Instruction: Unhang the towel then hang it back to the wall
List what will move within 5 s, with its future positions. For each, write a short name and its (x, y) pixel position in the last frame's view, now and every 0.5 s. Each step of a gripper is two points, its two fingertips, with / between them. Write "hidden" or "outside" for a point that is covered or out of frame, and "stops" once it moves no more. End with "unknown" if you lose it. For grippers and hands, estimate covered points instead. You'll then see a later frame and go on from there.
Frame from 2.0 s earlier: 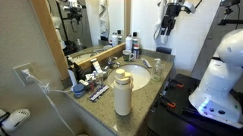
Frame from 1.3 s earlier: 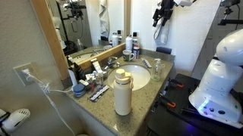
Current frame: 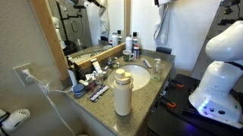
white hand towel: (162, 18) (163, 18) (163, 18) (161, 16) (149, 14) (119, 13) (122, 12) (87, 18) (92, 18) (100, 17) (102, 19)
black robot gripper: (158, 6)/(167, 3) (159, 1)/(165, 1) (160, 1)/(164, 0) outside outside outside outside outside outside outside outside

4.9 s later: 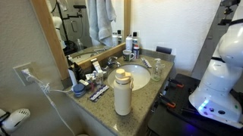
white hand towel: (103, 19) (94, 23) (84, 26) (97, 24) (111, 21) (110, 21) (100, 22) (89, 24) (88, 26) (97, 23) (113, 19)

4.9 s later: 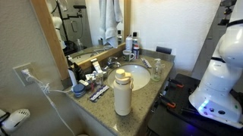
white hand towel: (112, 20) (121, 14) (142, 7) (149, 5) (157, 5) (160, 7) (159, 9) (159, 10) (160, 11) (160, 12) (160, 14)

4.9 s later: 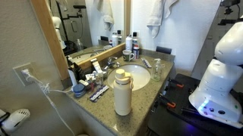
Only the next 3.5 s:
white hand towel: (159, 13) (161, 16) (162, 19) (163, 20) stops

